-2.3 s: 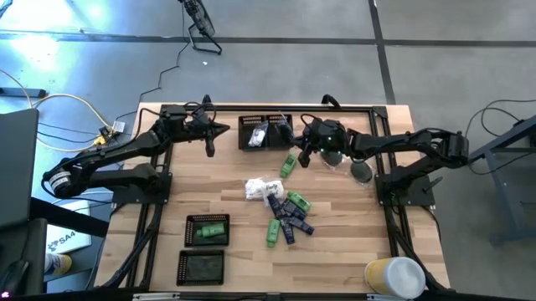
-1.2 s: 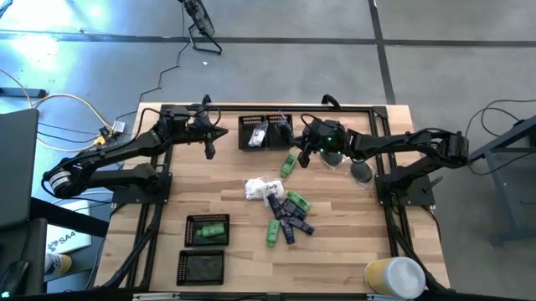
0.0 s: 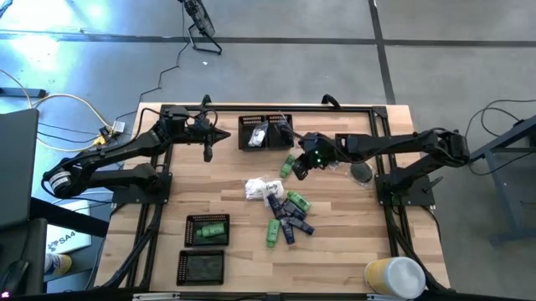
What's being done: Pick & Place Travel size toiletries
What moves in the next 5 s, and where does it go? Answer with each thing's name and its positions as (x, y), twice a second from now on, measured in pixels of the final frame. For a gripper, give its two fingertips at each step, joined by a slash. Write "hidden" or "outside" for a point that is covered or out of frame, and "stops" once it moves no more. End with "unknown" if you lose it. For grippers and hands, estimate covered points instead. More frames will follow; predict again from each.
robot's right gripper: (295, 162)/(295, 162) (295, 164)/(295, 164) (308, 175)/(308, 175) (308, 178)/(308, 178) (306, 181)/(309, 177) (289, 186)/(292, 178) (289, 181)/(292, 175) (289, 184)/(292, 177) (297, 188)/(301, 182) (297, 196)/(299, 189) (301, 205)/(304, 197)

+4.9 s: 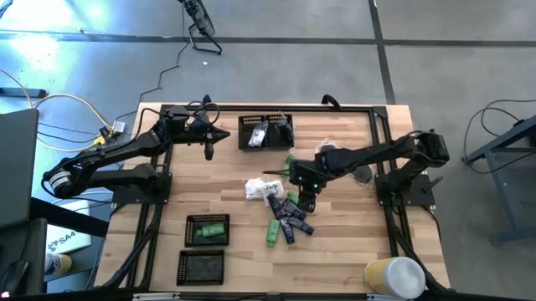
robot's right gripper: (301, 202)/(303, 194) (304, 217)/(308, 210) (309, 225)/(314, 218) (306, 229)/(312, 220) (307, 234)/(315, 223) (308, 234)/(315, 223) (309, 233)/(316, 221) (308, 232)/(314, 220) (308, 235)/(313, 223) stops

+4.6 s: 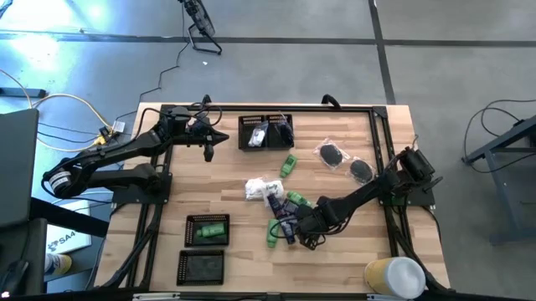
robot's right gripper: (309, 232)/(313, 224) (308, 233)/(312, 224) (308, 232)/(312, 223) (309, 227)/(313, 217) (308, 223)/(312, 213) (308, 223)/(312, 213) (306, 224)/(310, 214) (301, 225)/(305, 215) (302, 227)/(306, 217) stops

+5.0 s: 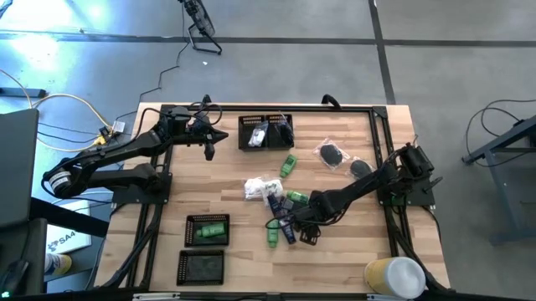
dark blue tube: (296, 221) (296, 221) (294, 220) (292, 218) (289, 216) (282, 209) (270, 185) (262, 163) (258, 158) stops
robot's left gripper: (228, 135)/(228, 135) (228, 135)/(228, 135) (228, 135)/(228, 135) (228, 135)/(228, 135) (228, 135)/(228, 135) (232, 135)/(232, 135) (232, 131)/(232, 131) (232, 130)/(232, 130) (240, 143)/(244, 139) (244, 149)/(247, 147) (243, 142)/(244, 142)
robot's right gripper: (307, 227)/(309, 217) (307, 226)/(309, 219) (307, 226)/(309, 219) (307, 226)/(309, 220) (304, 225)/(306, 219) (297, 225)/(299, 219) (278, 197)/(281, 191) (271, 169)/(274, 163) (268, 159)/(271, 152) (267, 163)/(268, 159) (268, 171)/(268, 170)

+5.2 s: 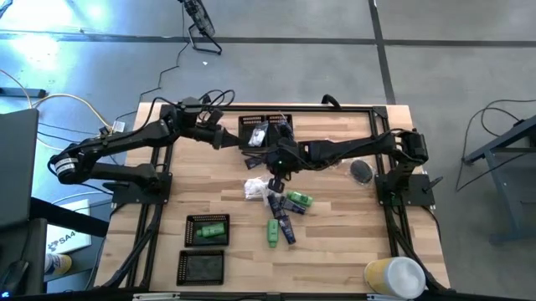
dark blue tube: (256, 161) (257, 160) (258, 160) (261, 163) (263, 169) (264, 172) stops
robot's left gripper: (243, 141)/(244, 142) (243, 145)/(243, 145) (250, 157)/(250, 157) (252, 156)/(252, 156) (255, 163)/(255, 163) (256, 176)/(256, 176) (256, 164)/(256, 164) (262, 165)/(264, 172) (262, 163)/(264, 174) (269, 164)/(270, 175) (267, 167)/(268, 178)
robot's right gripper: (268, 168)/(268, 168) (266, 150)/(267, 150) (271, 145)/(271, 145) (275, 147)/(275, 147) (279, 149)/(279, 149) (279, 149)/(279, 149) (278, 151)/(278, 151) (278, 155)/(278, 155) (291, 143)/(292, 143) (301, 135)/(301, 135) (301, 136)/(301, 136)

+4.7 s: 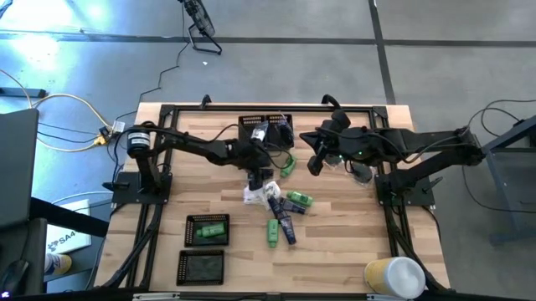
dark blue tube: (261, 173) (261, 173) (261, 173) (262, 170) (264, 166) (245, 176) hidden hidden hidden (206, 267) (206, 267)
robot's left gripper: (269, 166)/(270, 177) (267, 169)/(267, 180) (269, 168)/(270, 179) (269, 170)/(270, 176) (273, 164)/(273, 170) (256, 169)/(257, 175) (227, 211)/(228, 218) (205, 238)/(206, 245) (208, 259)/(209, 267) (211, 266)/(212, 273) (211, 265)/(212, 273)

